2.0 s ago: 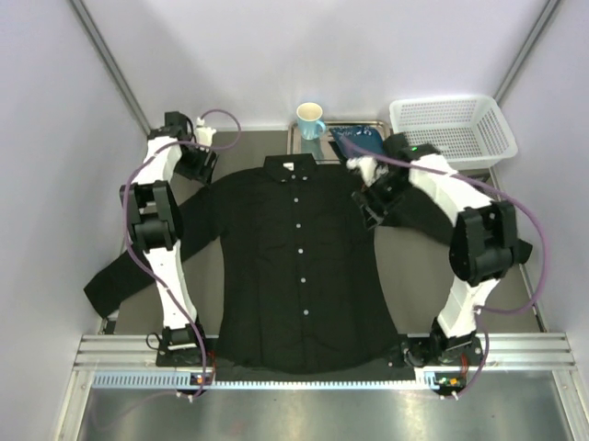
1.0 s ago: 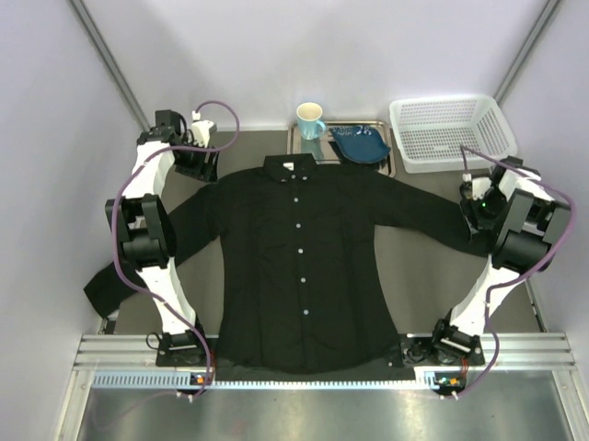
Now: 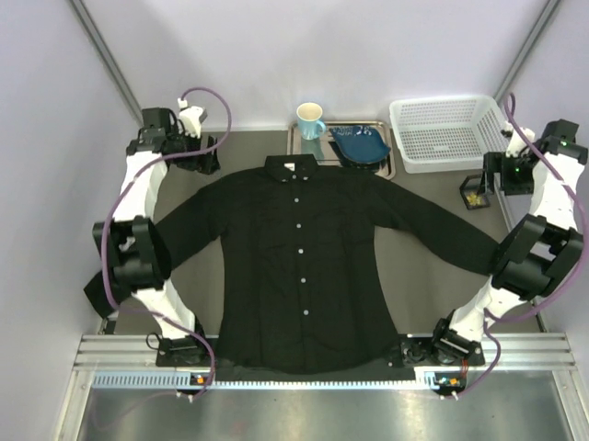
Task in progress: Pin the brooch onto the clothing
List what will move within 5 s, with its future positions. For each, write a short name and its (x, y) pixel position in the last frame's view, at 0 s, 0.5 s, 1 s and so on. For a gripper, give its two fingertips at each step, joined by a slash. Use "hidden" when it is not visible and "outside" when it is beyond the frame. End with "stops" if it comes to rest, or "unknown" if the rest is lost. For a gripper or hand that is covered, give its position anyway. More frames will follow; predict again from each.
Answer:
gold brooch: (474, 198) (474, 198) (474, 198) (474, 198) (474, 198) (473, 197) (472, 196) hidden (331, 208) (325, 210) (324, 205)
robot's left gripper: (196, 161)/(219, 168) (197, 129)/(223, 138) (208, 143)/(231, 151) (207, 147)/(230, 154) (206, 150)/(229, 158) (206, 150)/(229, 158) (209, 148)/(231, 160) (287, 176)/(287, 199) (319, 192)/(314, 209) (325, 203)/(322, 213) (323, 209)/(323, 209)
robot's right gripper: (478, 195)/(504, 195) (466, 201)/(489, 201) (467, 195)/(489, 194) (463, 195)/(484, 193) (462, 202)/(480, 200) (466, 202)/(477, 201) (455, 190)/(465, 188) (353, 191)/(357, 185) (329, 216)/(329, 212) (327, 214)/(326, 208) (326, 217)/(324, 208)

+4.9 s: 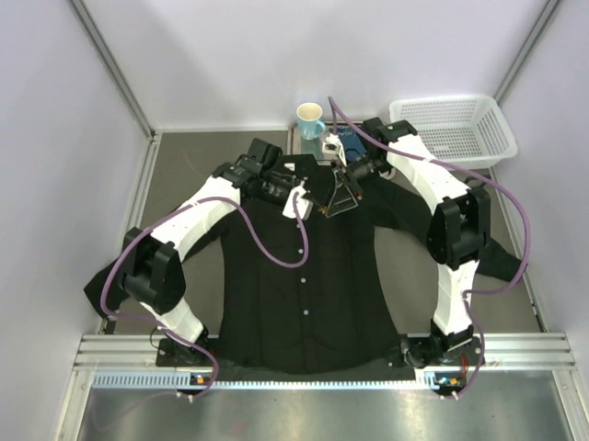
gold brooch: (323, 210) (328, 190) (332, 180) (334, 175) stops
robot's left gripper: (324, 209)/(324, 209) (321, 195)/(321, 195) (326, 178)/(326, 178) (330, 175)/(330, 175) stops
robot's right gripper: (325, 215)/(324, 209) (341, 198)/(341, 187) (343, 180)/(345, 170) (337, 177)/(337, 172) (335, 176)/(335, 176) stops

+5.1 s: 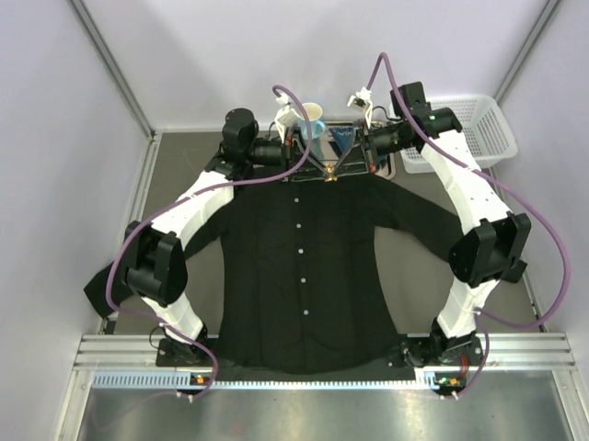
gold brooch: (330, 173) (330, 171) (329, 167) (328, 149) (332, 102) (324, 105) (323, 107) (322, 109) (316, 165) hidden hidden
robot's left gripper: (329, 172)/(329, 175) (330, 173)/(331, 173) (334, 166)/(335, 175) (292, 104)/(300, 113) (314, 131)/(320, 134) (319, 116)/(321, 118) (318, 113)/(319, 114) (317, 114)/(317, 114) (302, 160)/(302, 160) (293, 194)/(293, 194) (281, 189)/(281, 189)
robot's right gripper: (331, 175)/(331, 175) (330, 174)/(330, 174) (330, 172)/(330, 172) (332, 156)/(332, 156) (333, 105)/(333, 105) (324, 110)/(324, 110) (323, 111)/(323, 111) (323, 116)/(324, 117) (357, 142)/(364, 137) (334, 164)/(339, 153) (329, 168)/(334, 158)

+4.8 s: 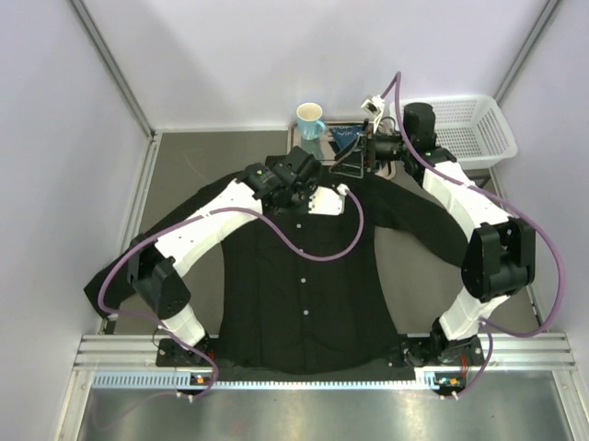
gold brooch: hidden hidden (303, 189) (310, 190) (311, 189) (307, 184) (300, 177) (287, 188) (278, 203) (277, 202) (260, 198)
robot's left gripper: (287, 198)/(287, 198) (289, 177)/(289, 177) (296, 188)/(296, 188) (305, 189)/(305, 189) (306, 187)/(306, 187) (289, 175)/(292, 180) (237, 164)/(247, 169) (252, 178)/(258, 185) (268, 194)/(271, 201) (280, 202)/(280, 204) (271, 199)/(271, 199)
robot's right gripper: (329, 169)/(334, 159) (328, 171)/(332, 161) (327, 185)/(329, 173) (320, 192)/(318, 183) (315, 191)/(313, 184) (308, 185)/(308, 185) (305, 173)/(305, 173) (287, 189)/(288, 189) (279, 201)/(279, 200) (280, 202)/(280, 202) (281, 187)/(285, 176)

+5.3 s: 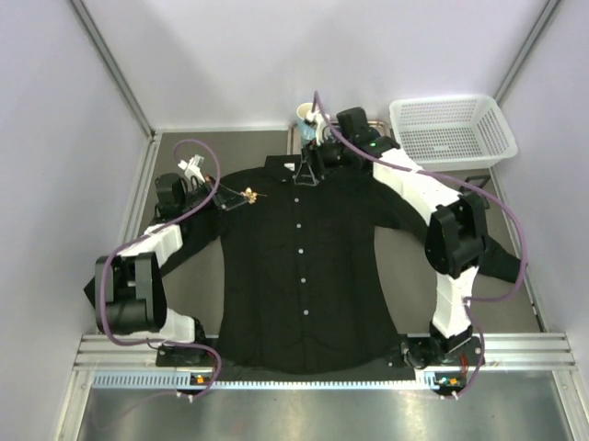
gold brooch: (249, 196) (241, 201) (233, 205) (235, 221) (232, 218) (223, 213) (220, 214) (216, 216) (215, 216) (218, 218) (223, 221)
robot's left gripper: (249, 198)/(249, 198) (240, 203)/(240, 203) (232, 207)/(232, 207) (234, 224)/(234, 224) (229, 219)/(229, 219) (222, 217)/(222, 217) (216, 218)/(216, 218) (216, 218)/(216, 218) (215, 220)/(215, 220) (217, 222)/(217, 222) (221, 224)/(221, 224)
robot's right gripper: (295, 182)/(307, 173) (283, 229)/(292, 220) (267, 237)/(274, 227) (272, 252)/(279, 242) (255, 222)/(267, 213) (256, 216)/(268, 213) (251, 215)/(261, 213) (253, 220)/(261, 218) (250, 220)/(260, 219) (255, 220)/(255, 220) (254, 218)/(254, 218)

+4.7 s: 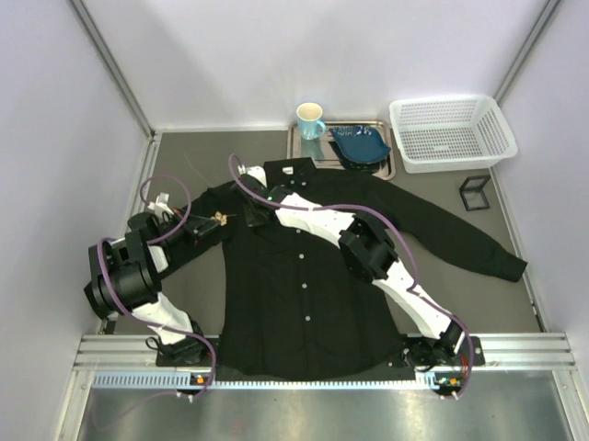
gold brooch: (221, 219) (225, 222) (229, 223) (234, 224) (239, 225) (243, 225) (247, 225) stops
robot's left gripper: (219, 221)/(219, 221) (223, 225)/(223, 225) (232, 226)/(232, 226) (234, 225)/(234, 225) (237, 227)/(237, 227) (241, 226)/(241, 226) (245, 227)/(245, 227) stops
robot's right gripper: (254, 220)/(254, 220) (252, 215)/(252, 215) (253, 214)/(253, 214) (253, 214)/(253, 214) (253, 215)/(253, 215) (252, 215)/(252, 215) (252, 216)/(252, 216) (249, 215)/(258, 213) (273, 209)/(277, 209) (270, 219)/(270, 219) (269, 227)/(270, 226)

